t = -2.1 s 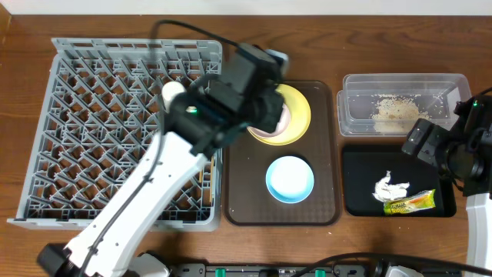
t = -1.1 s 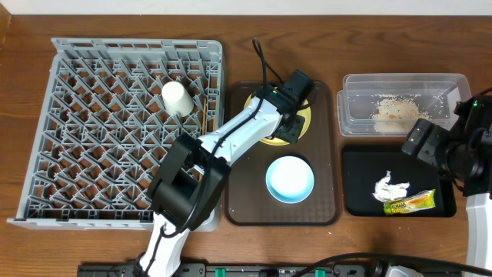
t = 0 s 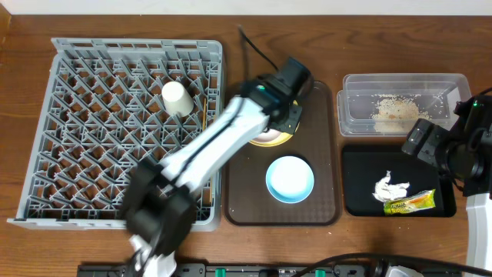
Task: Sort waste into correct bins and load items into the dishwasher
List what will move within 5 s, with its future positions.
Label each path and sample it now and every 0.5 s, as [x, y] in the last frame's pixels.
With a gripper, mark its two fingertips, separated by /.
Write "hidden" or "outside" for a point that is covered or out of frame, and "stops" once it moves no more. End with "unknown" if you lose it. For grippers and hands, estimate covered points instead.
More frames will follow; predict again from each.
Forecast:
pale pink bowl: [264, 122] [264, 122] [264, 122] [261, 121] [258, 119] [272, 121] [271, 119] [217, 145] [205, 160] [194, 169] [185, 172]
left gripper: [289, 129]/[283, 112] [260, 118]/[259, 109] [276, 123]/[275, 108] [286, 129]/[282, 114] [282, 130]/[275, 123] [287, 123]/[286, 115] [279, 111]/[276, 108] [223, 133]/[220, 130] [208, 149]/[205, 146] [193, 158]/[191, 158] [177, 160]/[175, 162]

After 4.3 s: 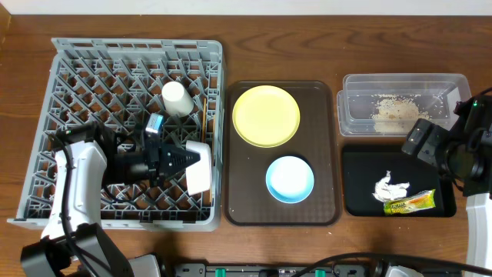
pale pink bowl: [198, 168] [189, 171] [180, 174] [176, 175] [176, 175] [176, 177] [173, 179] [174, 178] [175, 178] [170, 181] hidden
left gripper: [200, 158]/[198, 155] [184, 159]/[183, 160] [168, 161]/[167, 165] [143, 167]/[148, 155] [145, 170]/[151, 152] [168, 166]/[166, 153] [174, 166]/[168, 152] [180, 169]/[174, 153] [192, 175]/[185, 154] [189, 186]/[183, 162] [192, 193]/[190, 165]

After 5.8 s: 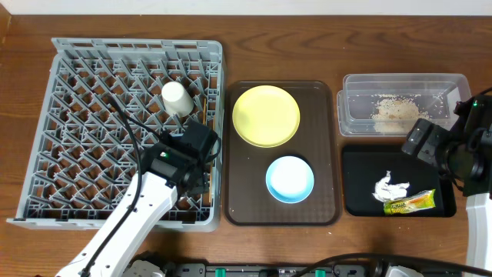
pale pink bowl: hidden hidden [174, 180] [174, 181] [177, 187] [183, 202] stops
white cup: [178, 99] [178, 99] [178, 99] [178, 100] [179, 103] [181, 109] stops
left gripper: [200, 189]/[194, 163] [198, 189]/[194, 163] [206, 169]/[200, 146] [202, 173]/[197, 154] [201, 184]/[198, 165] [211, 183]/[206, 160] [237, 186]/[233, 166] [264, 190]/[259, 171] [281, 191]/[277, 171] [290, 193]/[288, 171] [313, 208]/[305, 190]

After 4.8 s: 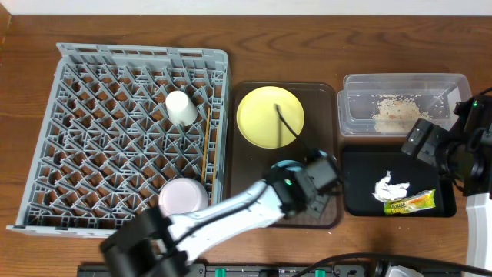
light blue bowl: [287, 183] [284, 181] [263, 144] [223, 134] [201, 138] [197, 154] [191, 154] stops
left gripper: [315, 212]/[307, 189] [309, 202]/[302, 192] [280, 155]/[276, 148] [240, 130]/[237, 126] [208, 127]/[206, 126] [190, 132]/[189, 133] [171, 141]/[176, 126] [193, 171]/[189, 150] [185, 169]/[182, 149] [180, 168]/[176, 147] [176, 163]/[172, 143]

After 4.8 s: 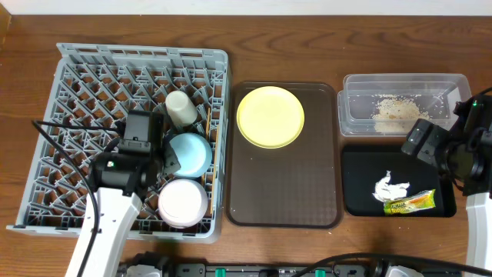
left gripper: [178, 168]/[174, 146] [173, 155]/[169, 138] [173, 151]/[169, 136] [184, 144]/[180, 123] [213, 139]/[212, 114] [230, 140]/[230, 117] [232, 142]/[232, 120] stops

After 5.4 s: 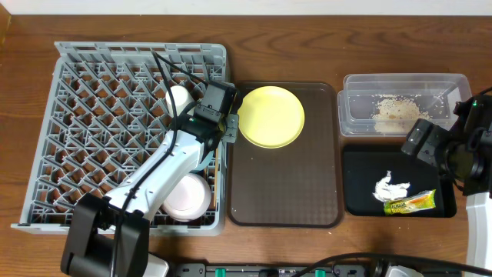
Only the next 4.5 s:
yellow plate: [271, 117] [271, 117] [271, 117] [271, 117] [271, 117] [271, 117] [274, 126] [278, 134] stops
left gripper: [233, 140]/[234, 118] [232, 140]/[235, 118] [231, 139]/[235, 118] [231, 138]/[235, 117] [246, 136]/[248, 112] [279, 152]/[275, 132] [282, 154]/[282, 134] [285, 157]/[288, 136] [296, 159]/[297, 138] [308, 164]/[303, 145]

